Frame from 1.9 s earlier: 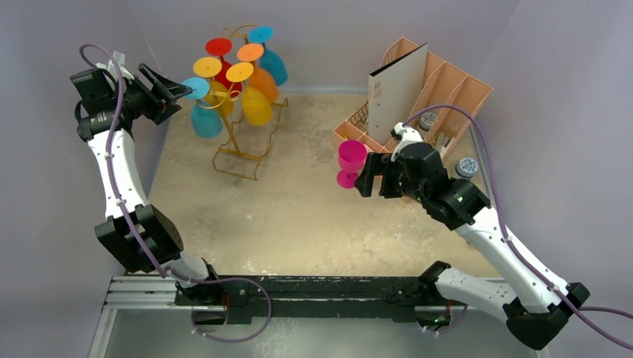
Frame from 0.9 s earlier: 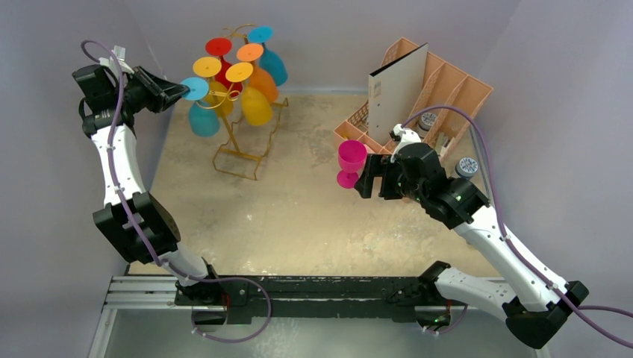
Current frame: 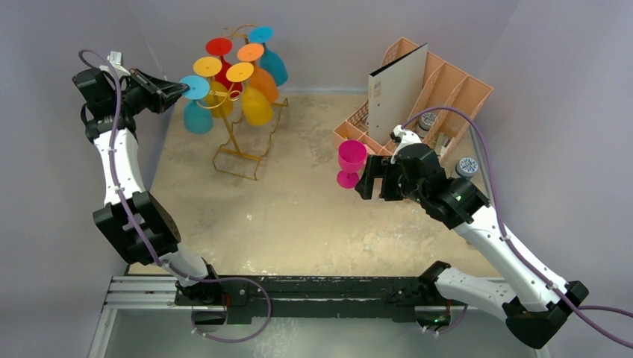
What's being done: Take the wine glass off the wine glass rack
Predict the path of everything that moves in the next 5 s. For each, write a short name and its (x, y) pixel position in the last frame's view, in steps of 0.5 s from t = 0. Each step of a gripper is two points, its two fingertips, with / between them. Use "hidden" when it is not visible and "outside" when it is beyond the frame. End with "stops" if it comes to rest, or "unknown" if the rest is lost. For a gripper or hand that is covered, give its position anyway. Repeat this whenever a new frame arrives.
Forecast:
blue wine glass: (197, 107) (194, 103) (189, 97) (177, 99) (164, 106) (185, 148) (234, 176) (278, 186) (297, 190) (303, 192) (306, 192)
robot's left gripper: (186, 86)/(186, 85) (182, 83)/(182, 82) (178, 76)/(178, 75) (166, 78)/(166, 77) (158, 85)/(158, 84) (182, 127)/(183, 126) (231, 157)/(232, 156) (282, 174)/(283, 174) (298, 180)/(298, 180) (302, 185)/(302, 186) (303, 183)/(304, 184)
robot's right gripper: (357, 186)/(385, 185) (357, 186)/(385, 185) (357, 186)/(385, 185) (359, 186)/(387, 185) (359, 186)/(387, 185) (358, 186)/(387, 184) (353, 184)/(380, 182) (331, 188)/(352, 186) (312, 186)/(323, 187) (312, 185)/(314, 185) (311, 187)/(313, 187)

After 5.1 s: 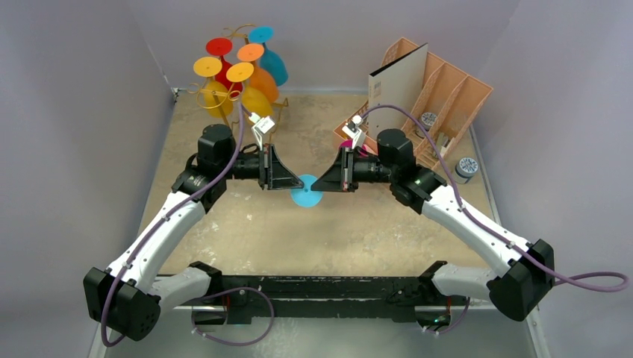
blue wine glass: (307, 192) (314, 193) (319, 185) (315, 181) (309, 173) (302, 165) (302, 172) (303, 183) (306, 192) (313, 196) (314, 197)
robot's left gripper: (303, 183)/(304, 183) (300, 182)/(305, 186) (306, 187)/(308, 190) (310, 188)/(311, 189) (312, 188)/(312, 188) (304, 187)/(304, 187) (294, 199)/(294, 201) (286, 221)/(286, 223) (290, 230)/(290, 232) stops
robot's right gripper: (312, 188)/(312, 188) (314, 185)/(314, 185) (321, 182)/(321, 182) (320, 179)/(320, 179) (321, 178)/(322, 178) (326, 179)/(339, 175) (338, 168)/(358, 166) (335, 159)/(347, 164) (329, 155)/(335, 158) (322, 167)/(325, 170) (317, 174)/(318, 176)

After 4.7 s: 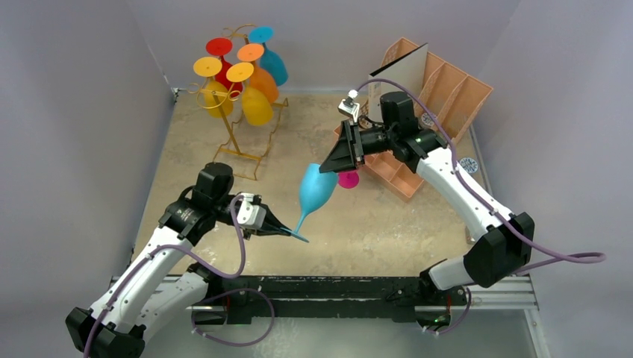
blue wine glass: (314, 196) (314, 199) (314, 200) (315, 201) (316, 202) (321, 204) (355, 203) (380, 189) (381, 177) stops
robot's left gripper: (291, 232)/(291, 233) (290, 232)/(289, 234) (288, 233)/(288, 234) (288, 232)/(288, 234) (288, 228)/(287, 233) (288, 212)/(283, 240) (270, 177)/(282, 207) (256, 164)/(280, 185) (240, 161)/(270, 178) (236, 160)/(267, 176) (232, 160)/(264, 174)
robot's right gripper: (319, 170)/(321, 172) (317, 175)/(318, 177) (317, 178)/(318, 179) (319, 181)/(319, 181) (320, 181)/(320, 181) (322, 185)/(322, 185) (349, 191)/(349, 191) (376, 176)/(376, 176) (372, 168)/(372, 168) (368, 169)/(368, 169) (366, 171)/(367, 171)

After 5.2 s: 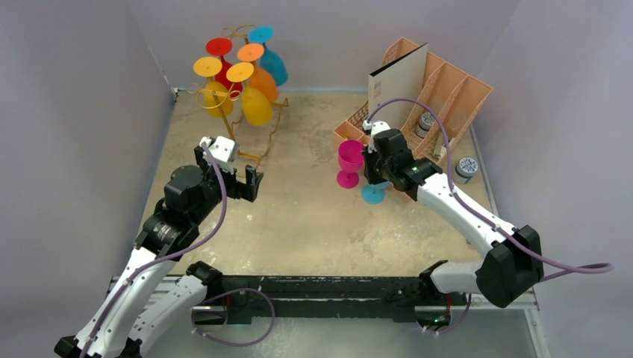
robot's left gripper: (229, 159)/(262, 173) (222, 165)/(256, 173) (229, 175)/(262, 181) (219, 173)/(250, 172) (188, 145)/(219, 134) (165, 108)/(194, 93) (181, 88)/(197, 75) (192, 89)/(202, 80) (190, 73)/(196, 66) (194, 70)/(197, 63) (197, 67)/(199, 62)
robot's right gripper: (365, 173)/(368, 172) (362, 175)/(369, 173) (362, 166)/(374, 164) (366, 165)/(384, 162) (366, 168)/(384, 166) (367, 172)/(385, 170) (361, 174)/(379, 173) stops

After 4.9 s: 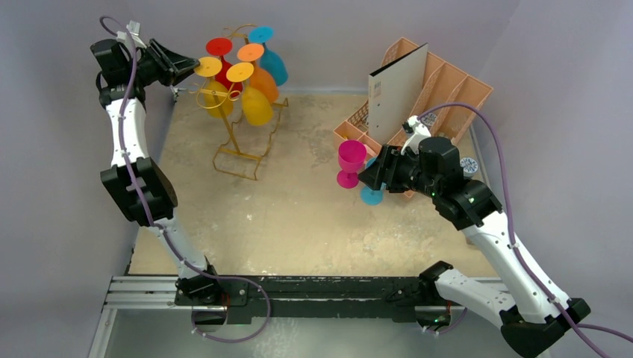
yellow wine glass: (215, 89) (215, 89) (218, 100) (221, 110) (223, 117) (216, 114) (215, 112) (212, 110) (210, 108) stops
gold wire glass rack: (240, 119) (240, 119) (242, 127) (244, 135) (245, 141) stops
yellow wine glass: (251, 96) (251, 96) (256, 105) (260, 112) (262, 119) stops
red wine glass: (226, 67) (226, 67) (226, 77) (227, 86) (228, 92) stops
orange wine glass: (258, 75) (258, 75) (261, 83) (264, 90) (266, 96) stops
blue wine glass: (269, 58) (269, 58) (270, 65) (271, 71) (272, 75) stops
robot's left gripper: (196, 66)/(198, 61) (202, 66)/(203, 65) (205, 76)/(205, 75) (209, 94)/(210, 93) (208, 96)/(209, 93) (206, 92)/(206, 91) (206, 89)/(206, 88) (202, 87)/(202, 87) (200, 85)/(200, 85) stops

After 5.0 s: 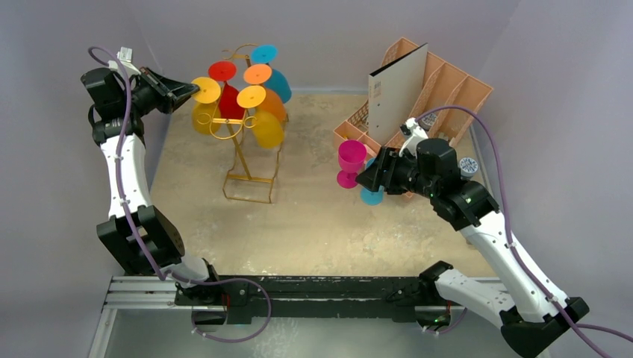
yellow wine glass: (206, 109) (204, 108) (190, 110) (189, 132) (206, 167) (265, 185) (295, 195) (307, 191) (313, 193) (314, 189) (312, 185)
robot's left gripper: (196, 87)/(197, 86) (195, 88)/(195, 87) (185, 84)/(185, 83) (165, 107)/(166, 106) (206, 149)/(207, 148) (265, 174)/(266, 174) (298, 187)/(298, 187) (305, 182)/(305, 182) (304, 185)/(306, 186) (302, 192)/(305, 194) (305, 193)/(306, 193)
robot's right gripper: (357, 178)/(374, 178) (358, 180)/(375, 180) (358, 180)/(375, 180) (355, 179)/(371, 180) (355, 182)/(371, 182) (345, 178)/(360, 180) (328, 177)/(336, 179) (313, 186)/(317, 187) (314, 185)/(314, 185) stops

